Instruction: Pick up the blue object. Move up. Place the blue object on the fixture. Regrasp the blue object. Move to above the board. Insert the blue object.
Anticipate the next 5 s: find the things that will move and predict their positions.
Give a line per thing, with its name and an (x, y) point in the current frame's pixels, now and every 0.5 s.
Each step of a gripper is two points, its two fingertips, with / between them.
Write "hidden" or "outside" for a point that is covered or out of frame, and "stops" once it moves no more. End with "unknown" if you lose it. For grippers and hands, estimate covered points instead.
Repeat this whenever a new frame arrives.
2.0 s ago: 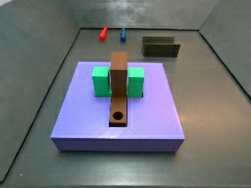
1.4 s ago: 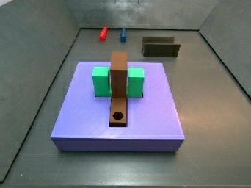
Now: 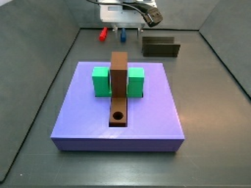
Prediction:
blue peg: (123, 35) (127, 35) (126, 35) (125, 35) (125, 30) (125, 24) (131, 21) (136, 18) (143, 17) (152, 19) (159, 27)
gripper: (137, 38)/(117, 38) (133, 39)/(121, 39) (131, 39)/(122, 38) (130, 40)/(121, 39) (129, 40)/(120, 40) (129, 28)/(120, 28) (133, 25)/(123, 24) (139, 18)/(129, 17) (149, 8)/(137, 8) (158, 7)/(146, 8) (167, 24)/(155, 25)

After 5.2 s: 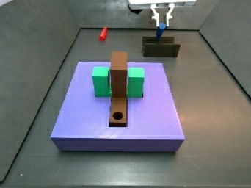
blue peg: (160, 31) (159, 36) (158, 39) stops
gripper: (168, 27)/(156, 27) (165, 33)/(154, 34) (165, 37)/(153, 38) (173, 37)/(147, 38) (178, 26)/(151, 26) (180, 24)/(153, 25) (179, 23)/(152, 23) (178, 21)/(151, 23) (174, 28)/(148, 32) (172, 34)/(147, 40) (165, 37)/(150, 41)

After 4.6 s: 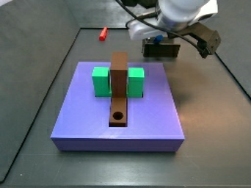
blue peg: (157, 40) (157, 40) (157, 40) (156, 40) (158, 26) (161, 11) hidden hidden hidden (119, 1) (118, 16)
gripper: (171, 35)/(147, 41) (163, 37)/(152, 40) (163, 36)/(152, 40) (162, 35)/(151, 39) (161, 33)/(151, 36) outside outside outside outside outside outside

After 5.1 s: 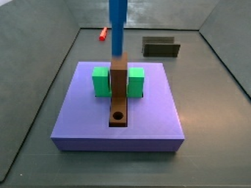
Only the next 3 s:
blue peg: (118, 20) (118, 64) (116, 80) (117, 92) (118, 94) (118, 100) (118, 103)
gripper: outside (131, 48)/(102, 48) (129, 68)/(103, 68) (128, 82)/(104, 81) (132, 86)/(108, 85) (129, 92)/(107, 91) (127, 97)/(105, 96)

